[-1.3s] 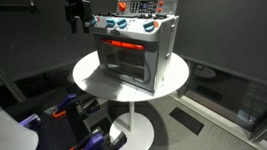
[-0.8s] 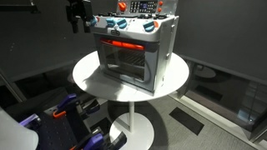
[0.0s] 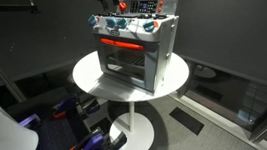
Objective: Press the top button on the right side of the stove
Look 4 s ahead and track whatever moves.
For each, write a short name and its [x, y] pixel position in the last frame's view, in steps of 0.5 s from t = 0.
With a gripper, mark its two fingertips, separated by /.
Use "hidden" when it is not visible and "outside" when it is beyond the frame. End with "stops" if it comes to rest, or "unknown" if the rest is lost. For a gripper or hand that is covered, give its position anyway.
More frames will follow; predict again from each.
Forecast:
black robot gripper: [106, 10]/[116, 5] [129, 4]/[135, 0] outside outside [157, 5]/[159, 5] [158, 5]/[160, 4] [158, 5]/[160, 4] [158, 5]/[160, 4] outside

